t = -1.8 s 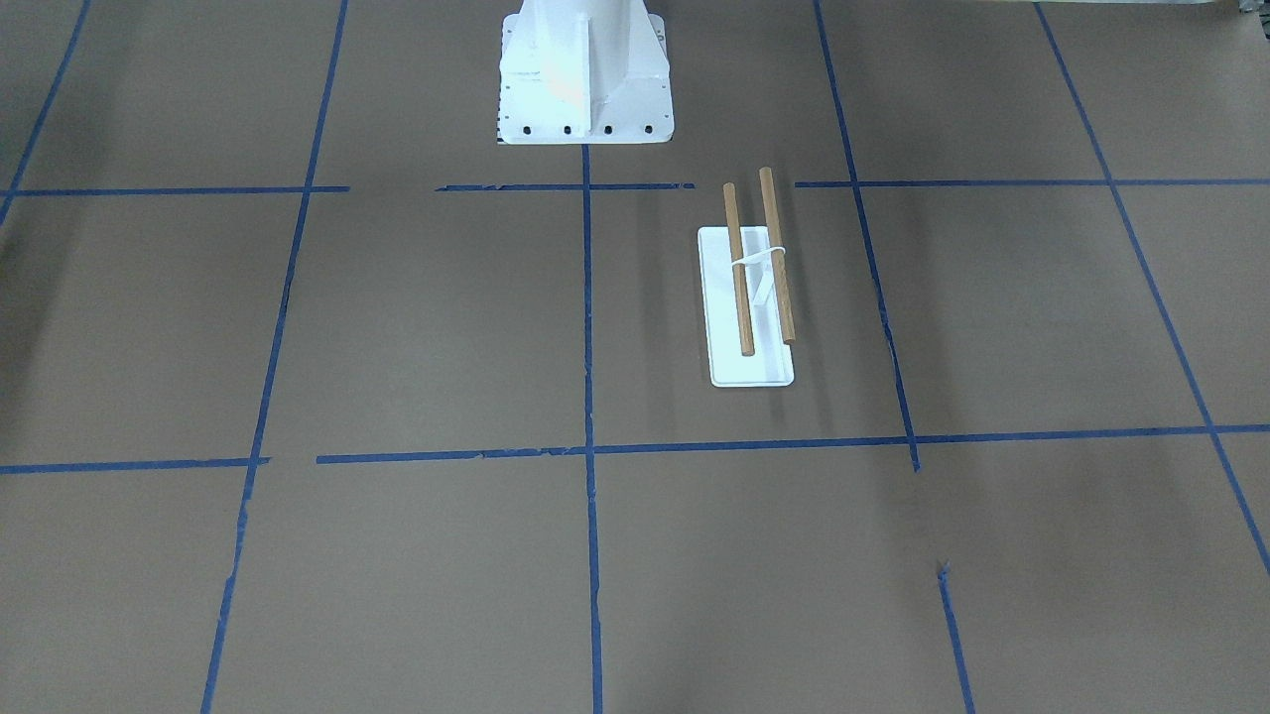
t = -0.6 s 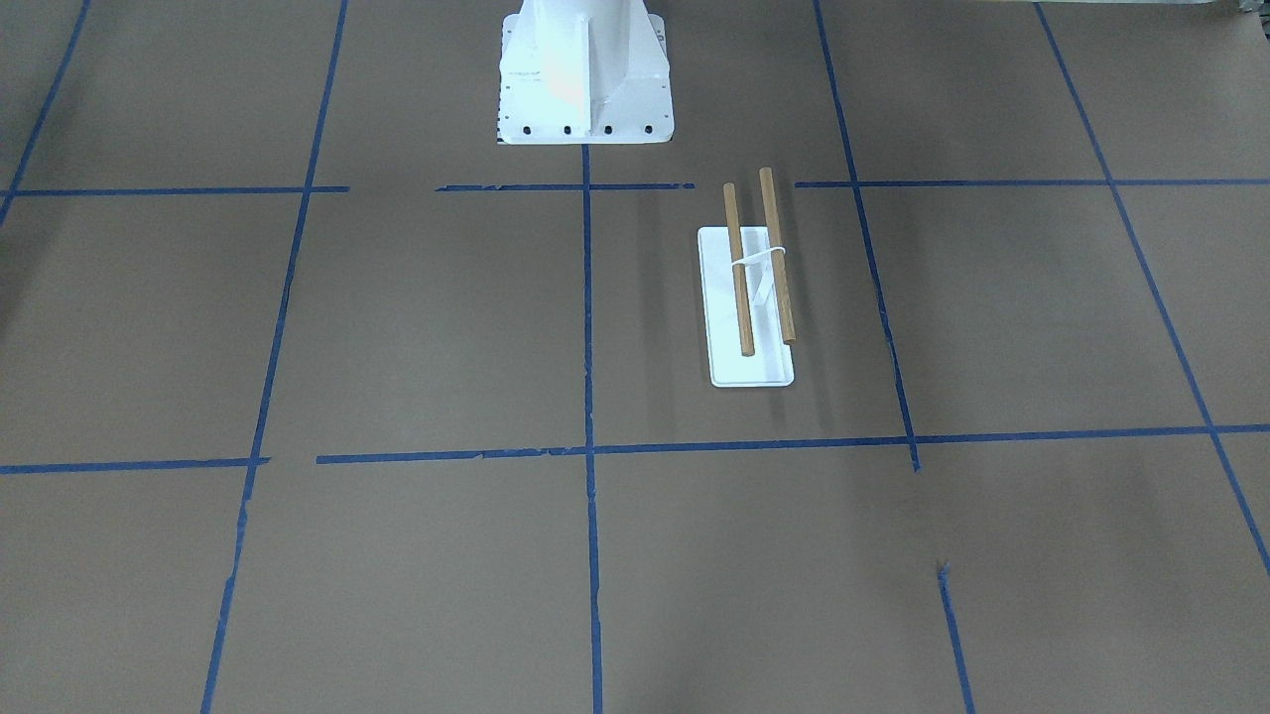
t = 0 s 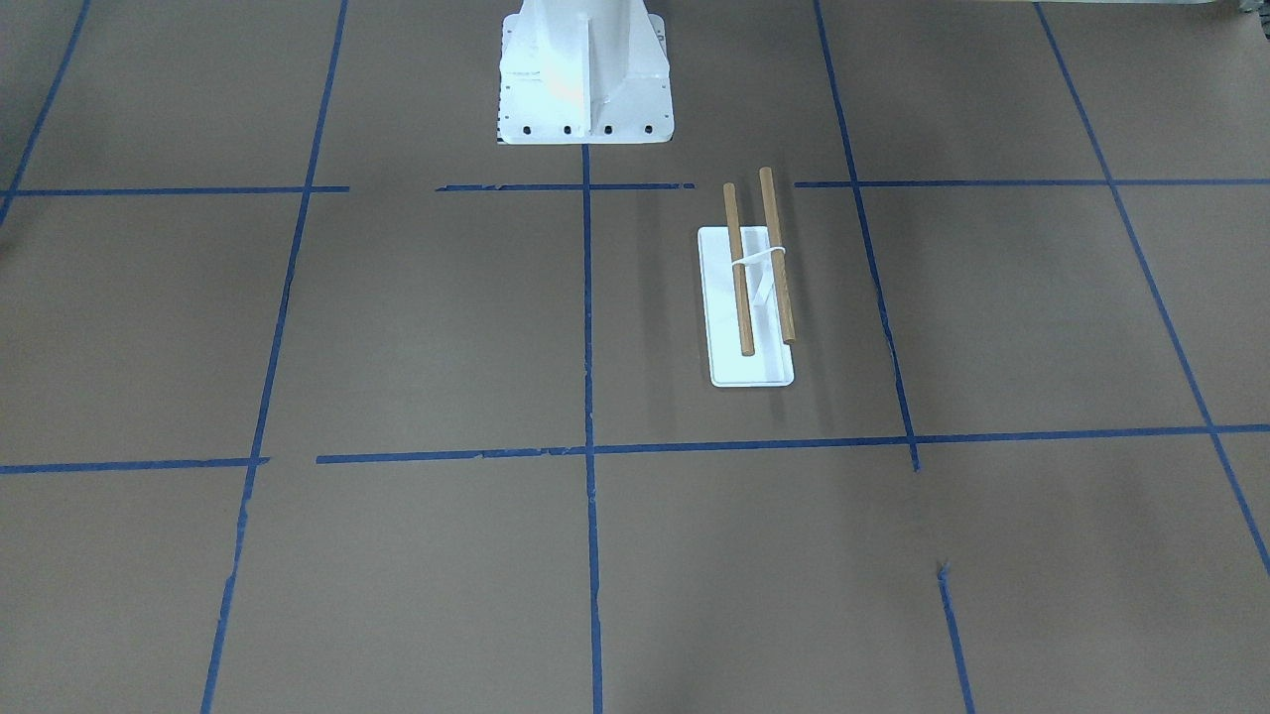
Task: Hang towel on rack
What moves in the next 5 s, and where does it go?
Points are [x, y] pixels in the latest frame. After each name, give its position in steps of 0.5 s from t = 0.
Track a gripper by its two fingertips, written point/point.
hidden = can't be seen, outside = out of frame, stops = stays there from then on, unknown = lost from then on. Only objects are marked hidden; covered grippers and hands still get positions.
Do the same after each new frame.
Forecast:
purple towel: hidden hidden hidden hidden hidden hidden [116, 488] [282, 423] [448, 357] [480, 318] [509, 283]
robot's left gripper: outside outside outside outside outside outside outside/[1240, 337] [1112, 372]/[1046, 345] [876, 337]/[831, 311] [702, 322]/[648, 298] [646, 337]/[584, 316]
robot's right gripper: outside outside outside outside outside outside [89, 472]/[82, 477] [283, 412]/[276, 416] [439, 306]/[433, 308] [498, 262]/[493, 264] [510, 249]/[505, 250]

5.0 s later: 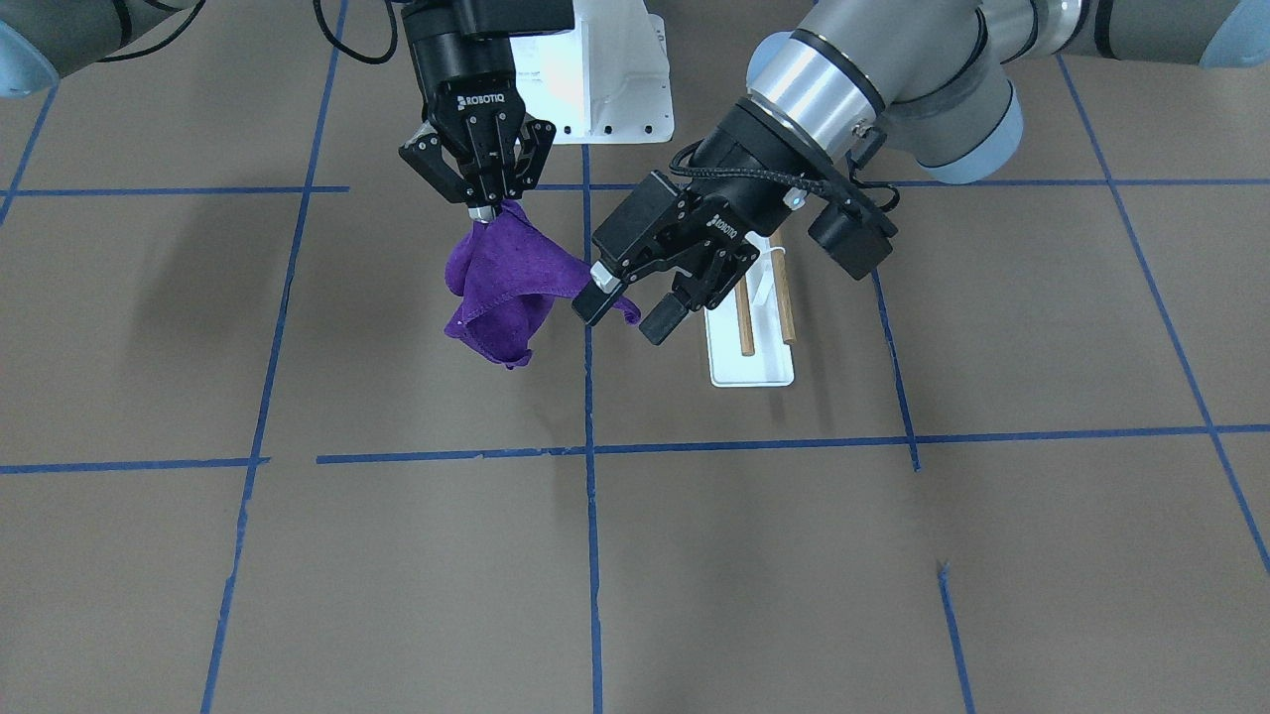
purple towel: [510, 282] [496, 296] [493, 299] [499, 295] [504, 291] [507, 290] [508, 289] [511, 284] [550, 304] [606, 335] [602, 322]
robot's left gripper: [646, 337]/[585, 316] [647, 338]/[585, 319] [634, 332]/[571, 315] [606, 319]/[541, 302] [591, 311]/[528, 295] [587, 308]/[528, 291] [562, 302]/[540, 296] [554, 296]/[551, 296] [557, 282]/[554, 281] [558, 279]/[555, 279] [564, 273]/[561, 273]
robot's right gripper: [510, 249]/[505, 250] [491, 260]/[486, 261] [485, 264]/[480, 265] [497, 257]/[492, 258] [500, 253]/[495, 254] [500, 252]/[495, 253] [500, 251]/[495, 252] [501, 250]/[496, 251] [521, 230]/[484, 237] [524, 199]/[430, 216] [423, 153]/[324, 170]

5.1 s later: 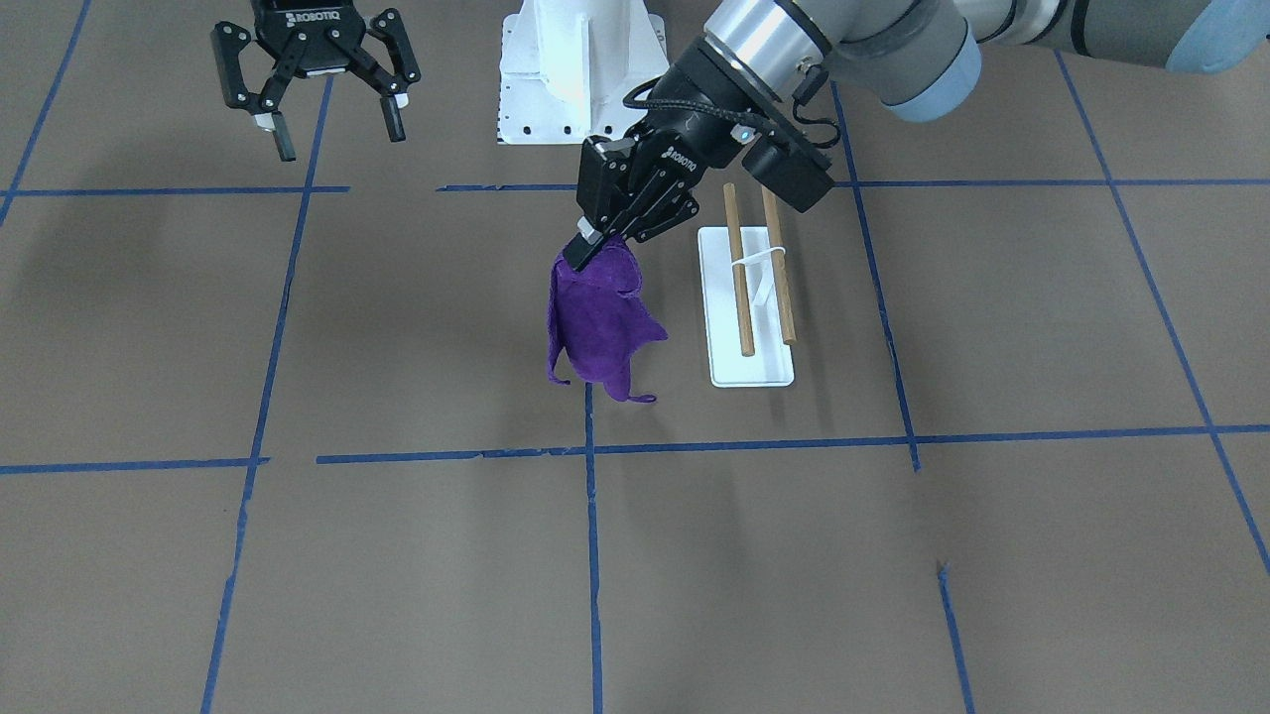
purple towel: [601, 319] [621, 263] [657, 248] [703, 259] [744, 270] [759, 289] [753, 294] [742, 296] stops
robot's left gripper: [571, 267]/[569, 266] [614, 213]/[612, 212] [615, 162]/[613, 161] [694, 169]/[691, 169] [812, 248]/[810, 249] [869, 299]/[867, 301] [887, 296]/[864, 309] [946, 278]/[874, 311] [1044, 294]/[952, 317] [1162, 302]/[1058, 303] outside/[1234, 289]
robot's right gripper: [398, 145]/[299, 163] [254, 176]/[145, 195] [78, 234]/outside [59, 247]/outside [51, 250]/outside [47, 256]/outside [42, 262]/outside [36, 267]/outside [21, 270]/outside outside outside

